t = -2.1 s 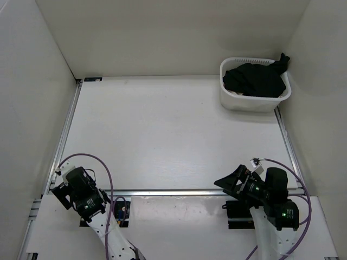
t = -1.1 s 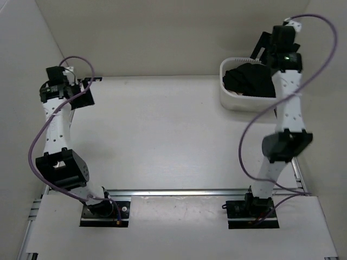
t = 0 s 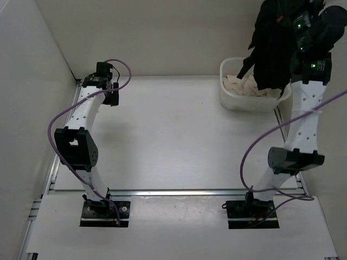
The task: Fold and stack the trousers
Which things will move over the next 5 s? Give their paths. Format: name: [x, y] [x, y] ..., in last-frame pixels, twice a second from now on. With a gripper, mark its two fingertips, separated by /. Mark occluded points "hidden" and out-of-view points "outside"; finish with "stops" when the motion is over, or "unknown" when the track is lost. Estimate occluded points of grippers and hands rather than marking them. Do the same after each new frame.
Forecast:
black trousers: [274, 43] [191, 107] [174, 133] [175, 135] [176, 133] [180, 127] [187, 130] [183, 130] [169, 124] [161, 124] [170, 127]
robot's left gripper: [93, 104]/[111, 105] [82, 97]/[101, 97] [106, 111]/[124, 115] [128, 134]/[142, 139] [138, 139]/[138, 139] [116, 102]/[134, 105] [142, 139]/[156, 147] [155, 150]/[156, 150] [123, 132]/[123, 132] [79, 111]/[86, 110] [73, 140]/[91, 140]
robot's right gripper: outside [180, 41]/[180, 41] [182, 92]/[197, 90] [172, 111]/[184, 113] [168, 118]/[168, 118] [203, 47]/[210, 49] [192, 92]/[206, 95] [182, 128]/[196, 129] [200, 128]/[200, 128] [236, 125]/[238, 126] [237, 136]/[252, 144]

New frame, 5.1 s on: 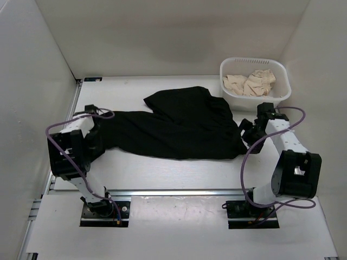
black trousers: [172, 128] [173, 131] [176, 141] [172, 149] [172, 149] [172, 149] [172, 150] [172, 152] [172, 152] [167, 151] [162, 149]
robot's left gripper: [74, 154]/[92, 155] [76, 161]/[77, 161] [63, 167]/[66, 166] [61, 139]/[79, 139] [141, 111]/[155, 114] [162, 115]/[163, 115] [143, 80]/[143, 80] [154, 107]/[167, 111] [165, 125]/[173, 127] [159, 125]/[159, 125] [143, 97]/[159, 101]
robot's right gripper: [232, 142]/[245, 152] [235, 148]/[235, 148] [251, 153]/[259, 168] [267, 132]/[279, 149] [253, 118]/[264, 132] [251, 131]/[251, 131] [244, 132]/[244, 132] [244, 137]/[244, 137] [248, 138]/[248, 138] [248, 135]/[248, 135] [245, 135]/[245, 135]

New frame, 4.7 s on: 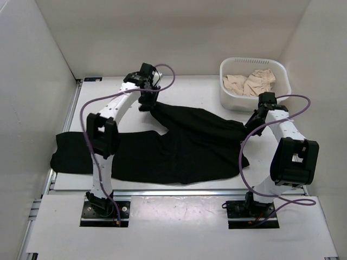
robot's left gripper: [149, 106]/[156, 108] [133, 104]/[148, 106] [149, 119]/[149, 119] [165, 100]/[165, 100] [170, 124]/[184, 133] [160, 113]/[174, 118] [160, 116]/[161, 116] [110, 101]/[110, 101] [85, 124]/[102, 122] [95, 109]/[111, 107] [105, 119]/[105, 119]
robot's right gripper: [246, 134]/[246, 134] [244, 136]/[244, 136] [244, 137]/[244, 137] [245, 137]/[245, 137] [245, 137]/[245, 137] [244, 137]/[244, 137] [246, 139]/[246, 139] [255, 140]/[255, 140] [261, 139]/[261, 139] [259, 139]/[259, 139] [258, 140]/[258, 140]

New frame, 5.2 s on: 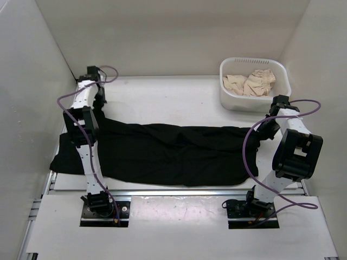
black trousers: [158, 152] [158, 148] [157, 150] [158, 149] [158, 149] [158, 146] [163, 133] [164, 140] [161, 148] [161, 153] [161, 156]
robot's left gripper: [100, 109]/[100, 109] [75, 93]/[75, 93] [72, 138]/[81, 135] [72, 111]/[88, 107] [73, 116]/[88, 113] [83, 114]/[83, 114] [69, 84]/[69, 84] [64, 102]/[65, 102] [55, 142]/[55, 142] [51, 145]/[51, 145] [57, 163]/[57, 163]
robot's right gripper: [258, 140]/[258, 140] [258, 139]/[258, 139] [258, 138]/[258, 138] [253, 129]/[265, 137] [251, 123]/[262, 133] [253, 136]/[253, 136] [271, 112]/[271, 112] [266, 125]/[266, 125] [261, 153]/[261, 153] [263, 160]/[263, 160] [268, 164]/[268, 164]

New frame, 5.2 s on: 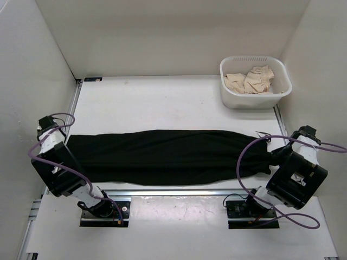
black trousers: [162, 157] [162, 159] [162, 161] [163, 161] [163, 162] [166, 145] [167, 139] [166, 137] [167, 142] [154, 142] [146, 143]
robot's left gripper: [57, 164]/[57, 164] [46, 151]/[46, 151] [49, 185]/[62, 178] [60, 162]/[74, 158] [71, 175]/[84, 174] [80, 150]/[91, 151] [82, 147]/[93, 149] [82, 147]/[93, 149] [88, 148]/[98, 150] [91, 145]/[102, 148] [93, 143]/[104, 147]
robot's right gripper: [269, 164]/[269, 164] [267, 164]/[267, 164] [270, 159]/[278, 175] [253, 134]/[266, 144] [242, 148]/[243, 149] [244, 140]/[244, 140] [248, 131]/[262, 143] [254, 133]/[257, 138] [266, 139]/[266, 139] [176, 128]/[176, 128] [153, 148]/[156, 147]

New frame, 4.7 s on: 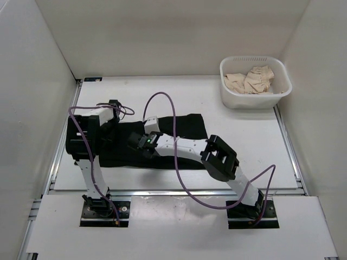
black trousers: [146, 142] [146, 143] [146, 143] [147, 143] [158, 143] [165, 145] [155, 149] stops
robot's left gripper: [92, 143]/[103, 147] [92, 142]/[104, 147] [93, 140]/[106, 143] [85, 136]/[101, 138] [89, 143]/[105, 144] [117, 147]/[127, 148] [128, 148]/[128, 148] [118, 145]/[127, 145] [120, 117]/[135, 121] [144, 140]/[154, 146] [135, 126]/[136, 126]
robot's right gripper: [161, 144]/[161, 144] [138, 159]/[154, 151] [176, 133]/[194, 134] [193, 152]/[204, 157] [223, 143]/[223, 143] [154, 127]/[154, 127] [133, 154]/[133, 154] [119, 161]/[132, 151] [158, 135]/[175, 132] [170, 154]/[186, 155] [174, 160]/[179, 160]

